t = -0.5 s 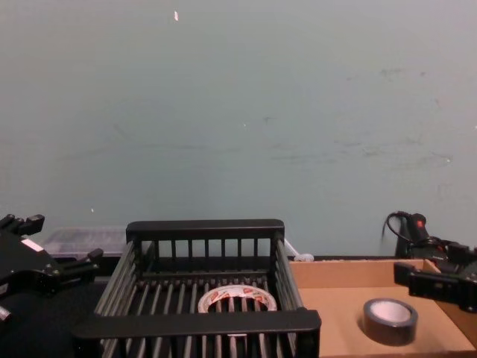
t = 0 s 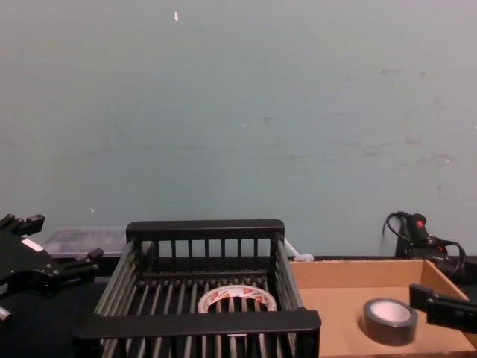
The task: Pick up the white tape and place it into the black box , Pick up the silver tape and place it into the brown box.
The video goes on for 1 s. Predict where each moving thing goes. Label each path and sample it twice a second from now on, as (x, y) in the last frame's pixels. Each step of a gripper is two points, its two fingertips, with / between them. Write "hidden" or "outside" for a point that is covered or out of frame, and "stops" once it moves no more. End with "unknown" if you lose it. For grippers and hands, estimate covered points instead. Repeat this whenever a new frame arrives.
right gripper: (413, 295)/(476, 273) (417, 316)/(475, 290) (403, 329)/(461, 303)

